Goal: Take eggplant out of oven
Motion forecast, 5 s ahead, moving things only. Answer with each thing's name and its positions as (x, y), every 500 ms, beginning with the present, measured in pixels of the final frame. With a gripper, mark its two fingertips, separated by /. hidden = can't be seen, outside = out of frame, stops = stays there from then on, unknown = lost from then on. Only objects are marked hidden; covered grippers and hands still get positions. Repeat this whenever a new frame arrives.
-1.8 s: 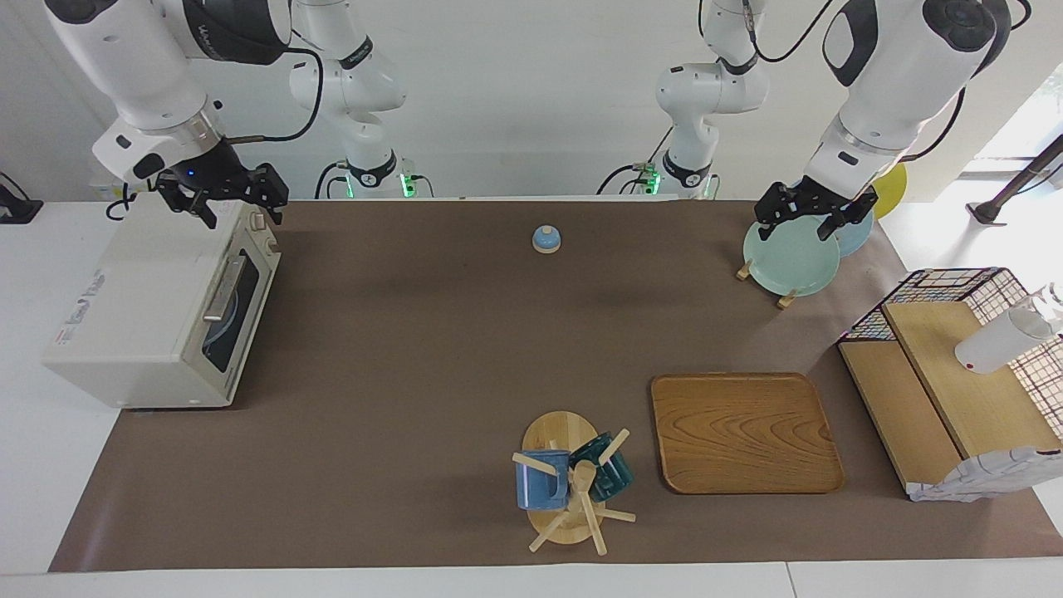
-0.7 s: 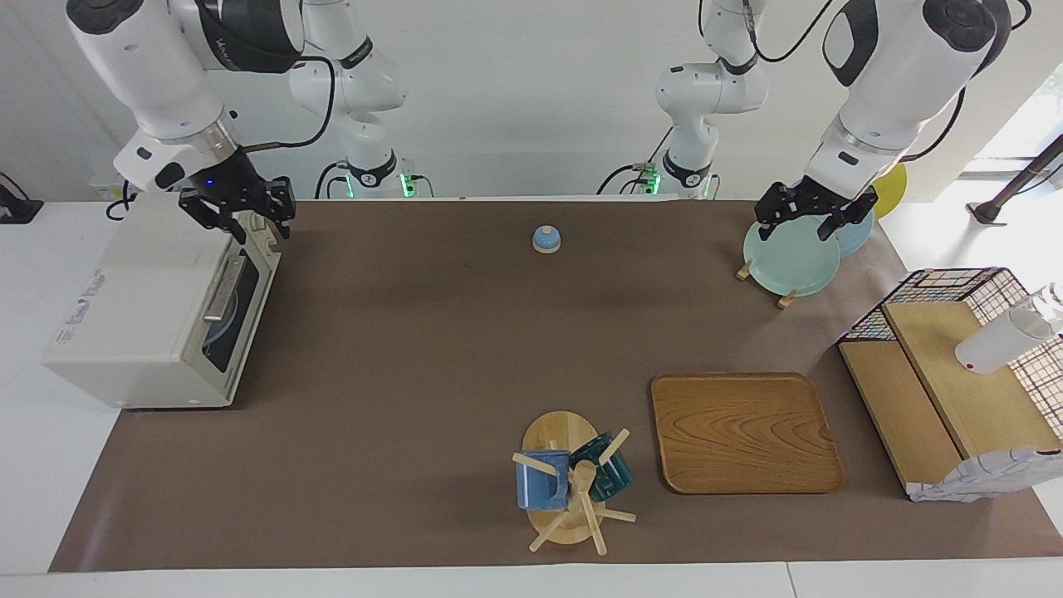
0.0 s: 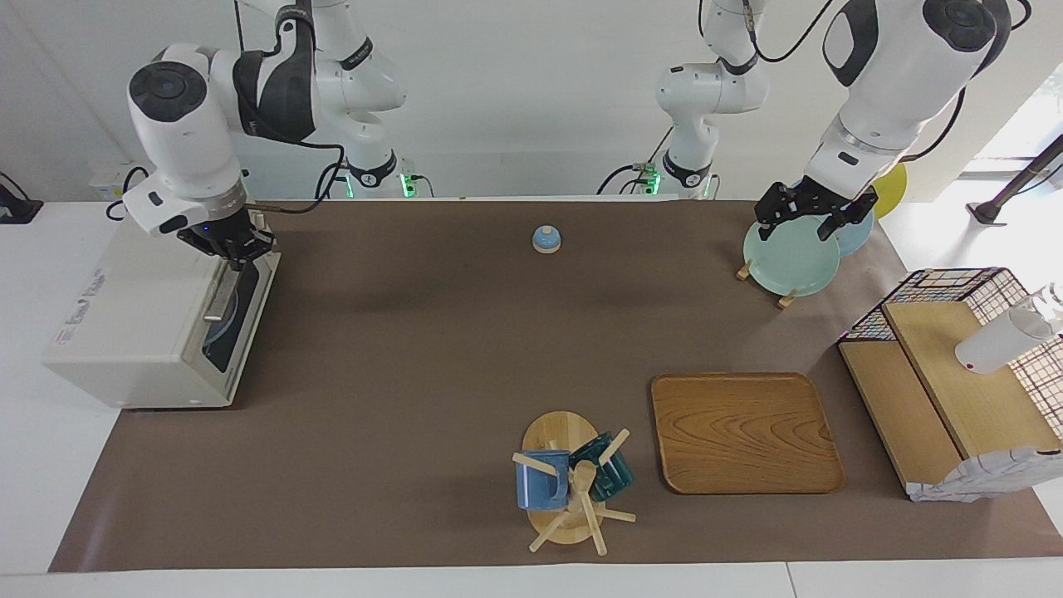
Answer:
toaster oven door: (237, 321) (238, 321) (239, 321) (242, 322) (257, 326) (277, 331) (289, 336) stops
dark purple eggplant: hidden hidden hidden hidden hidden (225, 310) (244, 314) stops
robot's right gripper: (237, 266)/(238, 266) (231, 284)/(232, 284) (227, 286)/(227, 286) (246, 290)/(247, 290) (281, 300)/(282, 300) (327, 326)/(327, 326) (342, 340)/(342, 339) (339, 324)/(353, 322) (276, 315)/(311, 314) (273, 314)/(300, 314) (292, 312)/(293, 312)

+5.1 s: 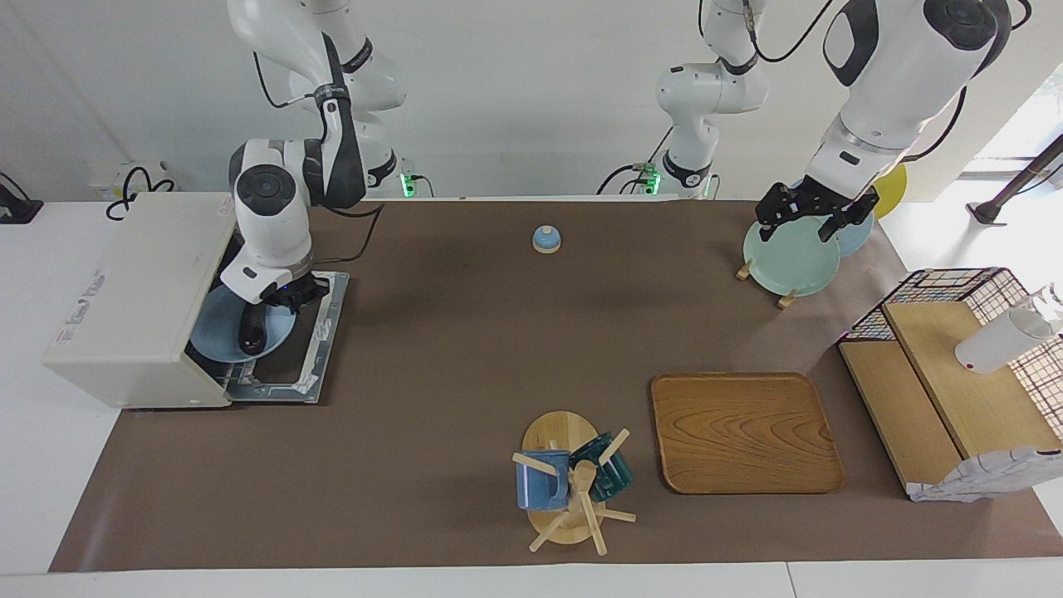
toaster oven door: (289, 336) (289, 336) (289, 336) (289, 336) (289, 336) (289, 336) (289, 336) (289, 336) (288, 334) (253, 323) (240, 321)
light blue plate: (242, 321) (362, 318) (463, 323) (534, 328) (547, 333) stops
dark purple eggplant: (252, 319) (344, 317) (445, 322) (518, 326) (541, 331) (556, 336) (551, 337) stops
robot's left gripper: (768, 237)/(823, 236) (768, 237)/(822, 236) (769, 239)/(824, 238) (766, 239)/(821, 239) (765, 240)/(820, 239) (760, 243)/(816, 243) (665, 266)/(718, 267) (557, 297)/(604, 306) (525, 310)/(567, 323) (524, 318)/(565, 332) (528, 325)/(562, 336)
robot's right gripper: (294, 311)/(295, 311) (405, 301)/(406, 301) (536, 325)/(537, 325) (573, 320)/(574, 320) (587, 328)/(598, 327) (520, 329)/(528, 329) (380, 330)/(381, 330) (345, 325)/(345, 325) (337, 330)/(337, 330) (282, 303)/(283, 303) (232, 287)/(232, 287)

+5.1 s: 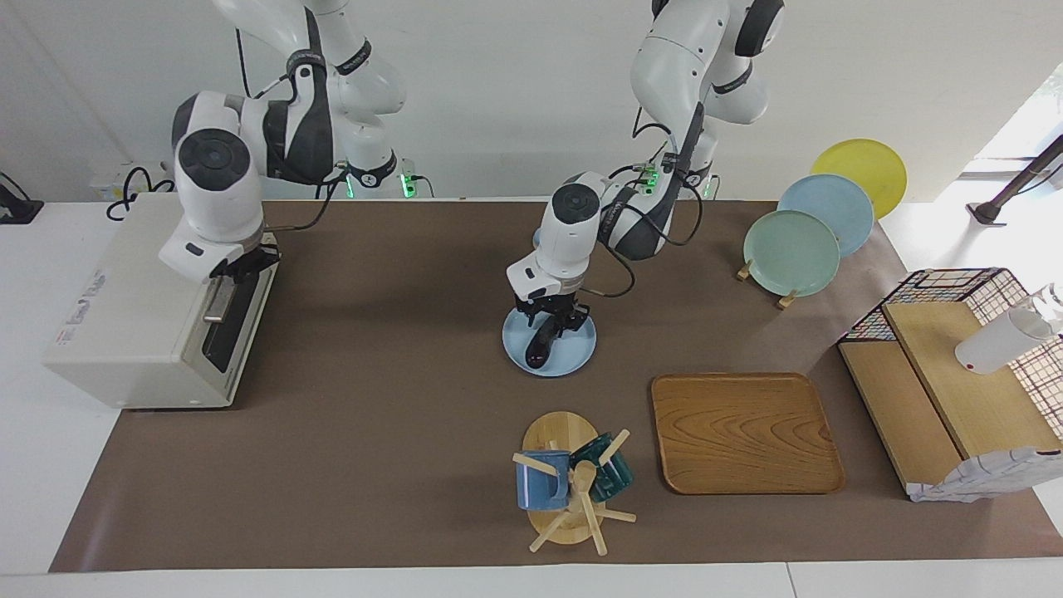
dark purple eggplant: (546, 336) (570, 344) (679, 362) (750, 425) (761, 445) stops
robot's left gripper: (532, 327)/(559, 336) (549, 335)/(563, 339) (664, 346)/(679, 347) (733, 416)/(747, 414) (744, 437)/(758, 434) (738, 429)/(765, 427) (764, 359)/(817, 355) (775, 263)/(831, 260) (750, 239)/(803, 237) stops
robot's right gripper: (236, 276)/(237, 276) (238, 230)/(272, 226) (231, 226)/(292, 218) (216, 222)/(276, 216) (212, 217)/(272, 215) stops

